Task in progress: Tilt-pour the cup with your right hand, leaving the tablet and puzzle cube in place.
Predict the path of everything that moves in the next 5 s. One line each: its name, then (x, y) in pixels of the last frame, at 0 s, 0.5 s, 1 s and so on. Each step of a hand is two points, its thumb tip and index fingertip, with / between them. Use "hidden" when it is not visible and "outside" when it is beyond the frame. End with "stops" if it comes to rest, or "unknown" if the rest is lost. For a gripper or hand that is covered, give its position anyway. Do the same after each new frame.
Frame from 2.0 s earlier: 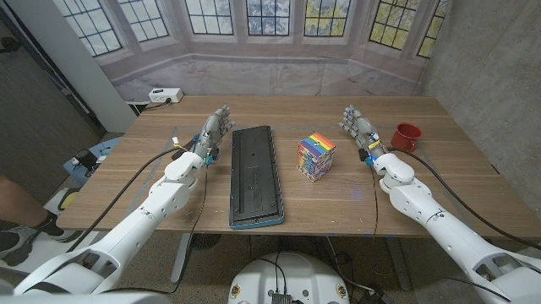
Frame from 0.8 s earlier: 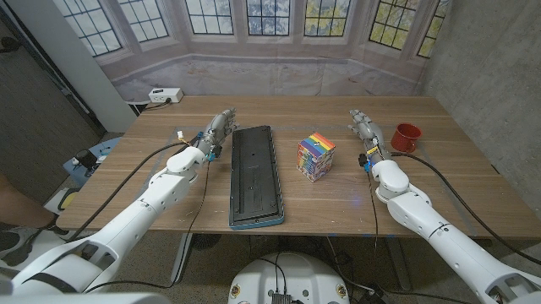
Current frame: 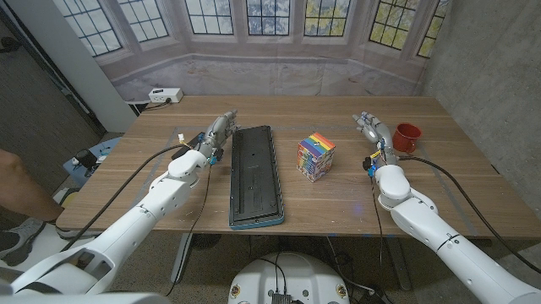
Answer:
left robot hand: (239, 127)/(236, 110) (239, 122)/(235, 106) (237, 121)/(233, 106) (235, 121)/(232, 105) stops
right robot hand: (357, 128)/(353, 116) (363, 125)/(359, 119) (369, 126)/(373, 120) (375, 127)/(386, 122) (384, 129)/(396, 127) (395, 136)/(407, 131) (400, 137)/(414, 135) (403, 140)/(417, 139) (403, 142)/(418, 141) stops

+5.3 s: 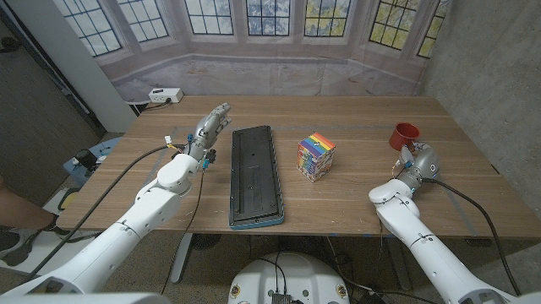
left robot hand: (231, 120)/(227, 104) (232, 120)/(229, 104) (233, 120)/(231, 103) (235, 120)/(233, 103) (237, 120)/(235, 103) (239, 121)/(237, 104) (241, 121)/(240, 104) stops
right robot hand: (404, 148)/(414, 144) (407, 147)/(416, 143) (411, 145)/(418, 142) stops

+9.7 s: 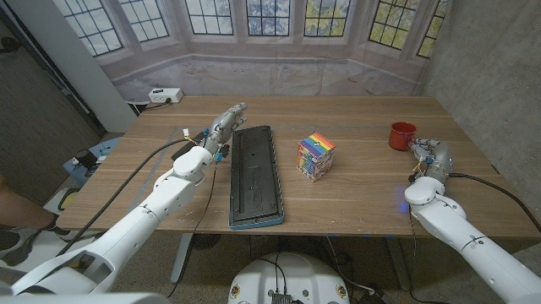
red cup: (402, 136) (403, 135) (402, 131) (401, 127) (398, 124) (395, 123) (391, 122) (389, 122) (388, 124) (386, 126) (387, 129)
left robot hand: (246, 119)/(245, 103) (246, 118)/(245, 102) (245, 119)/(244, 103) (244, 120)/(242, 104) (242, 121)/(241, 104) (242, 122)/(240, 105) (242, 122)/(240, 106) (242, 123)/(240, 106) (241, 124)/(239, 108) stops
right robot hand: (413, 145)/(411, 140) (414, 144)/(413, 139) (414, 141)/(412, 135) (413, 137)/(412, 131) (412, 134)/(410, 128) (410, 132)/(408, 126) (407, 130)/(405, 123) (407, 128)/(404, 122) stops

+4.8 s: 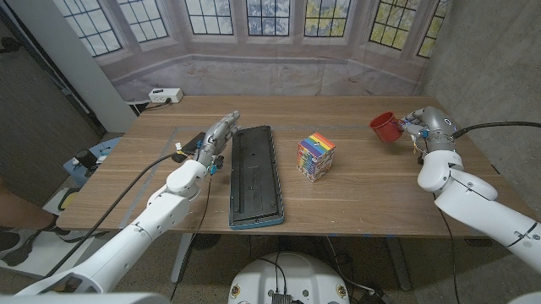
red cup: (386, 127) (388, 131) (390, 134) (392, 136) (394, 139) (396, 143) (396, 144) (398, 144) (396, 144) (394, 140) (388, 137)

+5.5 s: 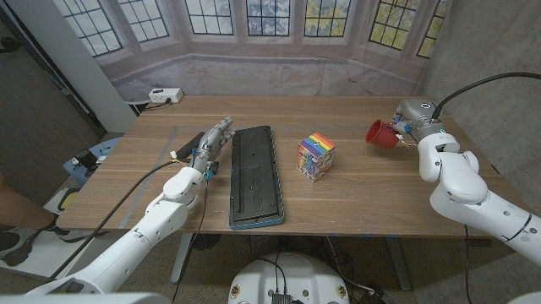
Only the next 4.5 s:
red cup: (382, 134) (377, 132) (371, 129) (368, 125) (366, 121) (364, 119) (363, 121) (362, 125) (360, 133) (358, 140)
left robot hand: (233, 133)/(229, 117) (234, 132)/(231, 117) (232, 133)/(228, 117) (230, 132)/(226, 117) (228, 132)/(223, 117) (226, 132)/(221, 117) (224, 132)/(219, 117) stops
right robot hand: (392, 126)/(394, 119) (391, 125)/(392, 118) (386, 123)/(387, 117) (385, 122)/(385, 115) (383, 120)/(382, 113) (382, 120)/(380, 113) (382, 123)/(380, 115) (381, 127)/(379, 119) (378, 133)/(377, 126) (376, 140)/(375, 134)

